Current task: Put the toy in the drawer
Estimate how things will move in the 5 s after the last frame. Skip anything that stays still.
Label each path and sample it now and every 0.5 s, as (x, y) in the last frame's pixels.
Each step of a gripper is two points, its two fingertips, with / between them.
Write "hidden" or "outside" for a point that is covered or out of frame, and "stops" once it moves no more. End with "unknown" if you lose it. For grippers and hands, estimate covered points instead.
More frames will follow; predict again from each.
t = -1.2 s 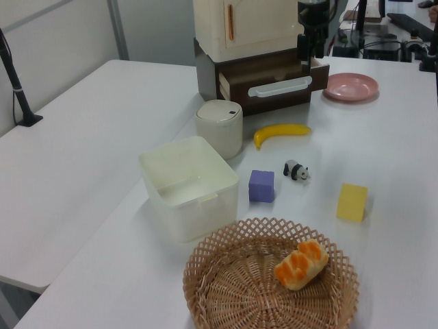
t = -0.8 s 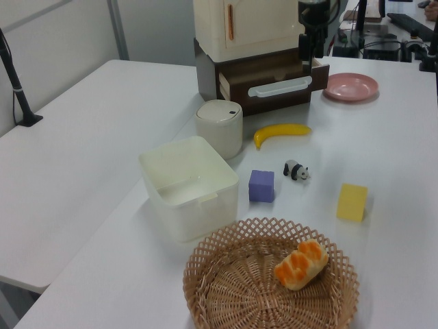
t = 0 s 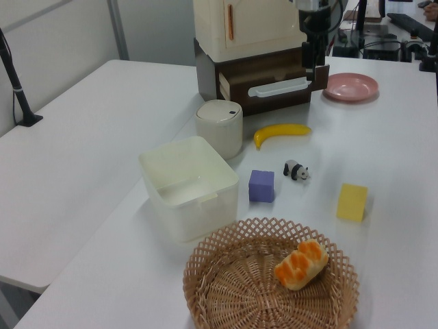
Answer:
panda toy: (296, 171) (296, 171) (296, 171) (296, 171) (297, 170) (296, 166) (296, 131) (293, 82) (284, 61) (278, 62) (276, 70)
gripper: (321, 67)/(311, 81) (323, 93)/(313, 108) (318, 130)/(307, 145) (310, 150)/(299, 164) (303, 157)/(291, 170) (301, 168)/(295, 175) (298, 136)/(292, 142) (296, 86)/(290, 91) (286, 51)/(278, 54) (280, 66)/(272, 69) (279, 69)/(272, 72)

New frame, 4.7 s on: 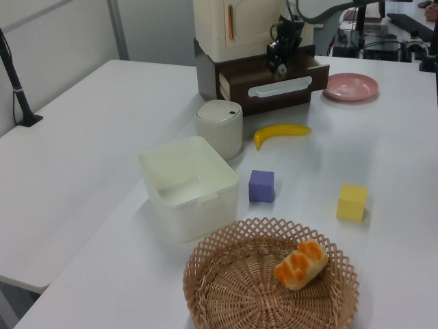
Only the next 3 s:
gripper: (281, 68)/(273, 71) (279, 71)/(271, 74) (281, 74)/(270, 78) (282, 65)/(265, 72) (290, 47)/(271, 55) (322, 56)/(308, 69) (326, 63)/(315, 76)

